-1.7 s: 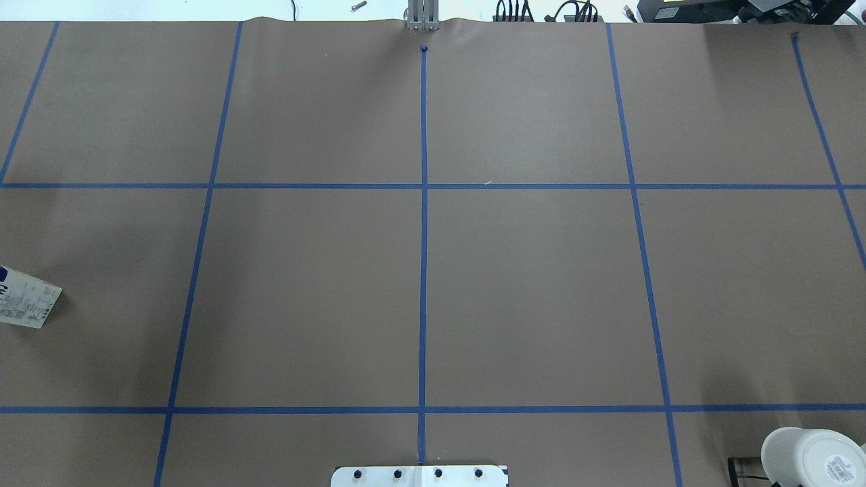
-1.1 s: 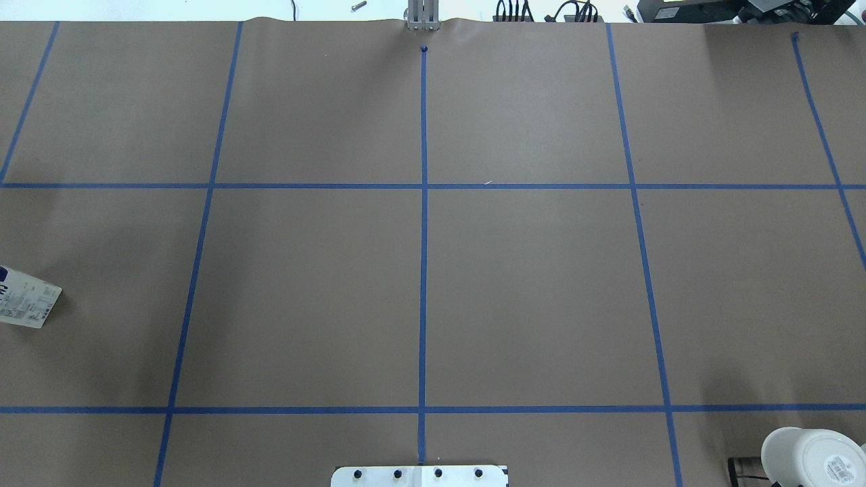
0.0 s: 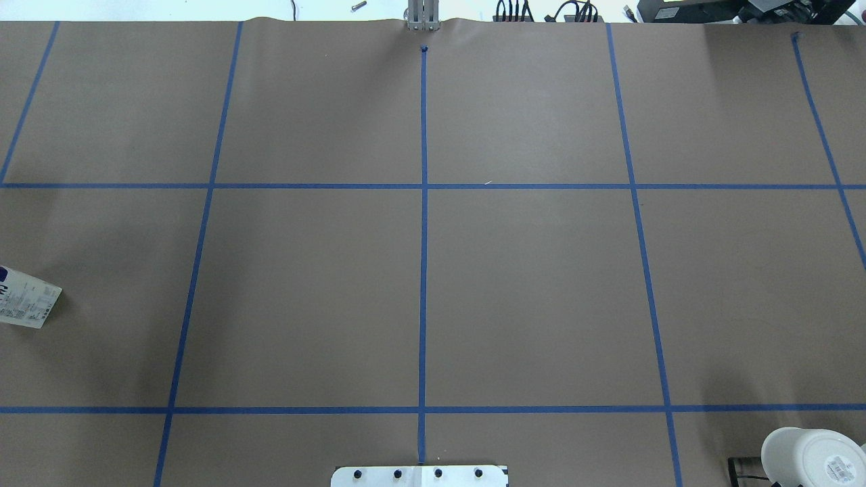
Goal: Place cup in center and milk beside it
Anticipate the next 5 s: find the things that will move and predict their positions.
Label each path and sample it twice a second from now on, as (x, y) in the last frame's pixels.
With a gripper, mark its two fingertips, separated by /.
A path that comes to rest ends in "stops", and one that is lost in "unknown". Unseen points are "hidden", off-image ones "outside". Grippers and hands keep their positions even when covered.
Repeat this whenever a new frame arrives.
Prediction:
white mug: hidden hidden hidden hidden hidden (651, 137) (506, 168) (439, 189) (427, 181) (421, 170) (421, 168)
robot's right gripper: outside outside outside outside outside (703, 121)/(706, 120) (532, 159)/(535, 159) (464, 180)/(466, 179) (451, 168)/(454, 168) (444, 160)/(448, 159) (425, 147)/(461, 141)

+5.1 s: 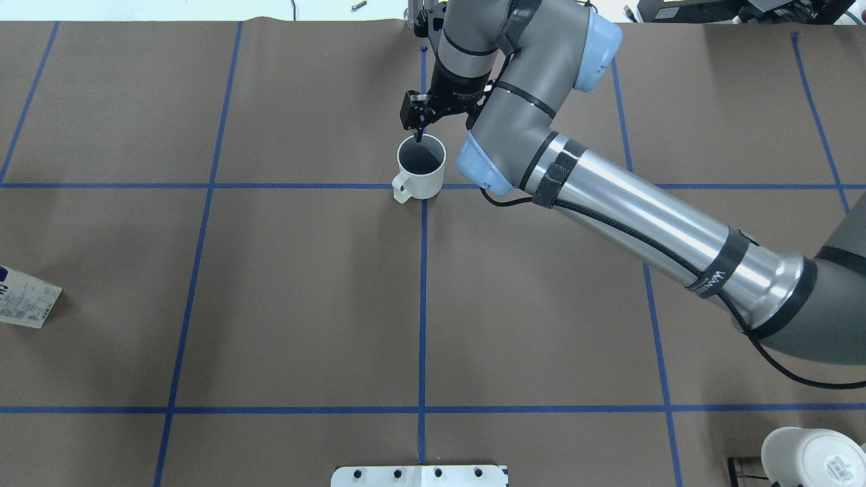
blue and white milk carton: (22, 296) (22, 296) (22, 296) (22, 296) (22, 296) (22, 296) (22, 296) (22, 296) (24, 285) (83, 192) (180, 140)
robot's left gripper: outside outside outside outside outside outside outside outside outside (26, 171)/(61, 172) (222, 108)/(258, 102)
robot's right gripper: (425, 139)/(468, 132) (488, 133)/(536, 128) (507, 140)/(555, 135) (513, 144)/(561, 139) (521, 149)/(568, 144) (525, 150)/(572, 145) (550, 157)/(596, 151) (556, 157)/(603, 151) (565, 152)/(613, 146) (679, 185)/(730, 182) (779, 210)/(837, 212)

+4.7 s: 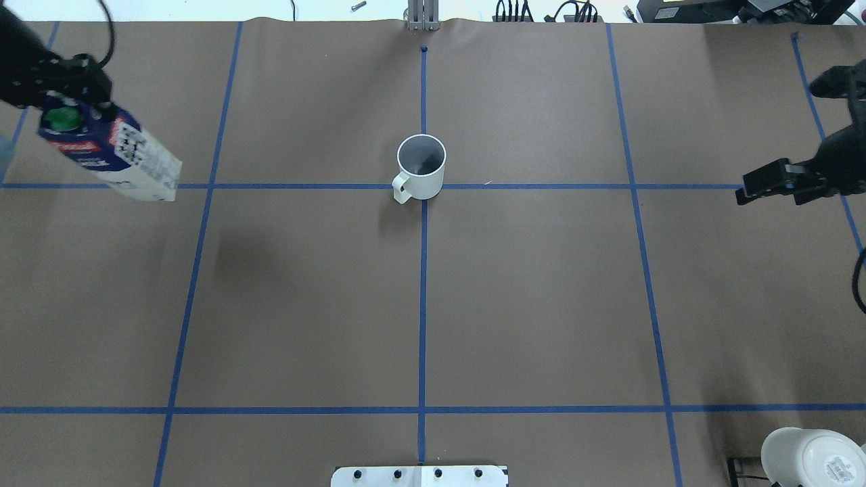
blue and white milk carton: (111, 149) (219, 135) (328, 121) (363, 120) stops
robot's left gripper: (84, 130)/(121, 128) (288, 103)/(323, 95) (336, 100)/(368, 92) (346, 105)/(376, 98) (335, 96)/(388, 84) (216, 112)/(272, 102) (23, 166)/(86, 169) outside outside/(2, 213) stops
robot's right gripper: (733, 197)/(788, 196) (786, 213)/(844, 216) (790, 215)/(849, 218) (791, 216)/(850, 219) (789, 214)/(847, 217) (785, 207)/(843, 209) (795, 198)/(855, 202) (809, 196)/outside (821, 199)/outside (825, 198)/outside (855, 205)/outside

